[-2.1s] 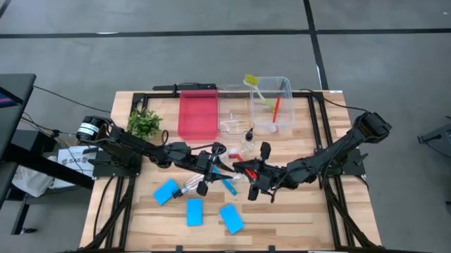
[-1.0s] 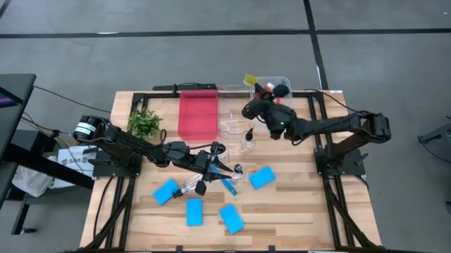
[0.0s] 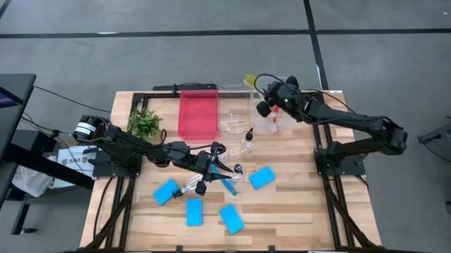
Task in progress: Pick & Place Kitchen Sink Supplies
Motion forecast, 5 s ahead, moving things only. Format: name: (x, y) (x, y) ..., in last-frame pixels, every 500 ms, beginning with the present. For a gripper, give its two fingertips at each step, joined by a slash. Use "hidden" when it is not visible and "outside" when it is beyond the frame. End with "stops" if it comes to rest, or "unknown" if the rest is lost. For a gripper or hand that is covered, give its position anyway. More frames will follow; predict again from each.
clear pump bottle: (237, 174) (237, 174) (237, 174) (237, 174) (237, 174) (232, 169) (232, 169) stops
left gripper: (234, 172)/(233, 178) (234, 172)/(233, 178) (233, 173)/(232, 179) (217, 168)/(215, 174) (196, 160)/(195, 167) (199, 151)/(198, 157) stops
right gripper: (266, 97)/(271, 94) (262, 99)/(272, 94) (254, 140)/(259, 133) (247, 165)/(251, 158) (242, 185)/(244, 177) (235, 187)/(238, 179) (231, 190)/(234, 182) (229, 192)/(232, 184) (227, 192)/(231, 184) stops

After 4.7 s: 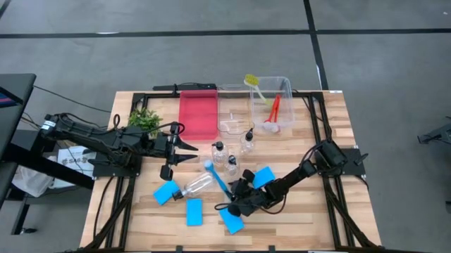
clear pump bottle: (195, 186) (188, 191) (182, 196) stops
right gripper: (225, 192)/(228, 184) (225, 190)/(228, 185) (225, 189)/(228, 185) (226, 189)/(228, 187) (225, 192)/(229, 186) (224, 194)/(229, 184) (226, 192)/(230, 185) (228, 190)/(231, 187) (228, 190)/(230, 186) (227, 189)/(229, 186) (233, 184)/(235, 180)

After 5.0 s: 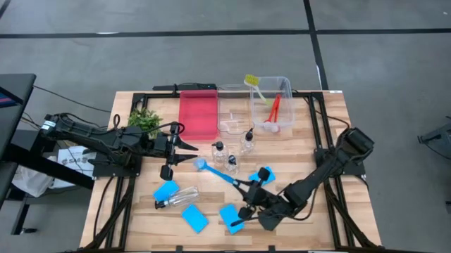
blue dish brush: (214, 171) (237, 142) (249, 115) (265, 88) (271, 95) (278, 102) (282, 109) (281, 113) stops
right gripper: (233, 184)/(235, 180) (253, 161)/(257, 156) (264, 137)/(268, 132) (276, 112)/(280, 108) (280, 116)/(284, 112) (285, 119)/(289, 116) (287, 122)/(292, 118) (286, 124)/(293, 117) (281, 129)/(290, 122) (270, 143)/(277, 138) (258, 164)/(264, 158)

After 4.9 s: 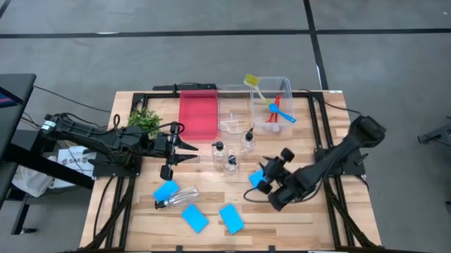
blue sponge: (262, 178) (261, 178) (259, 178) (257, 178) (253, 177) (249, 175) (248, 181) (248, 188) (243, 180) (240, 164) (242, 158)
left gripper: (199, 150)/(198, 156) (199, 150)/(198, 156) (199, 150)/(198, 156) (199, 150)/(198, 156) (199, 150)/(198, 156) (199, 150)/(199, 156) (200, 150)/(199, 156) (200, 150)/(199, 156) (203, 149)/(202, 155) (215, 143)/(215, 148) (218, 143)/(218, 148)
right gripper: (259, 163)/(264, 157) (257, 168)/(263, 161) (256, 172)/(261, 165) (254, 177)/(259, 169) (251, 178)/(256, 171) (247, 179)/(252, 172) (246, 185)/(251, 179) (247, 192)/(250, 187) (242, 189)/(243, 186) (240, 174)/(241, 170) (239, 168)/(241, 164)

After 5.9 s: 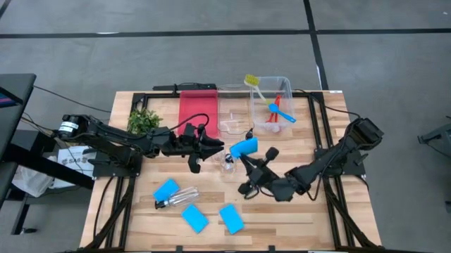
blue sponge: (244, 148) (241, 143) (239, 139) (238, 138) (238, 138) (238, 139) (237, 139) (238, 139) (239, 140) (238, 140) (235, 139)
right gripper: (239, 157)/(242, 154) (236, 152)/(239, 149) (234, 148)/(237, 145) (233, 146)/(235, 143) (233, 147)/(235, 144) (233, 148)/(235, 145) (233, 148)/(235, 145) (232, 148)/(236, 145) (232, 148)/(236, 145) (233, 160)/(238, 153) (235, 181)/(240, 167)

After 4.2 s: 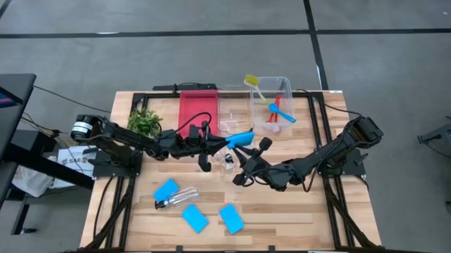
blue sponge: (240, 140) (236, 139) (217, 125) (187, 100) (192, 103) (190, 100) (193, 106) (196, 111) (198, 104) stops
left gripper: (228, 139)/(230, 142) (224, 139)/(225, 142) (206, 127)/(208, 130) (180, 105)/(183, 108) (186, 105)/(190, 107) (185, 102)/(189, 104) (186, 101)/(190, 103) (186, 100)/(190, 102) (189, 103)/(193, 105) (201, 151)/(199, 157) (203, 167)/(201, 172)
right gripper: (232, 148)/(236, 145) (234, 168)/(239, 159) (236, 182)/(241, 169) (236, 181)/(240, 170) (233, 181)/(236, 172) (233, 181)/(236, 172) (233, 182)/(236, 172) (233, 182)/(236, 172) (233, 200)/(233, 189) (229, 205)/(228, 195) (230, 209)/(228, 200)

